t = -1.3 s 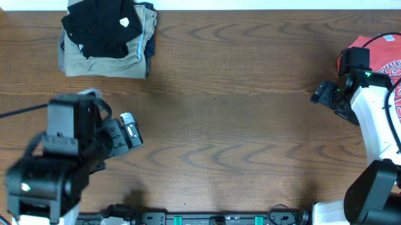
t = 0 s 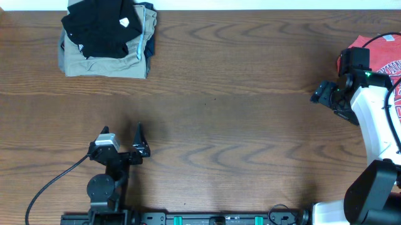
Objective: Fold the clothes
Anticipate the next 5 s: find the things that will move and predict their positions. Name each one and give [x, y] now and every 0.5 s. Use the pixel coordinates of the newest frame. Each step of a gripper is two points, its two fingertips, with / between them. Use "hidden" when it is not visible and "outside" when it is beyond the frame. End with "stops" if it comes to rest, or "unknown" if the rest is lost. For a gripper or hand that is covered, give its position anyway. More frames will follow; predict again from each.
robot's left gripper: [107, 127]/[138, 124] [98, 130]/[129, 124] stops
robot's right gripper: [321, 100]/[350, 116] [321, 100]/[350, 116] [321, 100]/[350, 116] [321, 100]/[350, 116] [318, 94]/[349, 111] [303, 128]/[337, 140] [294, 126]/[327, 129] [288, 124]/[320, 121] [293, 125]/[325, 125] stops

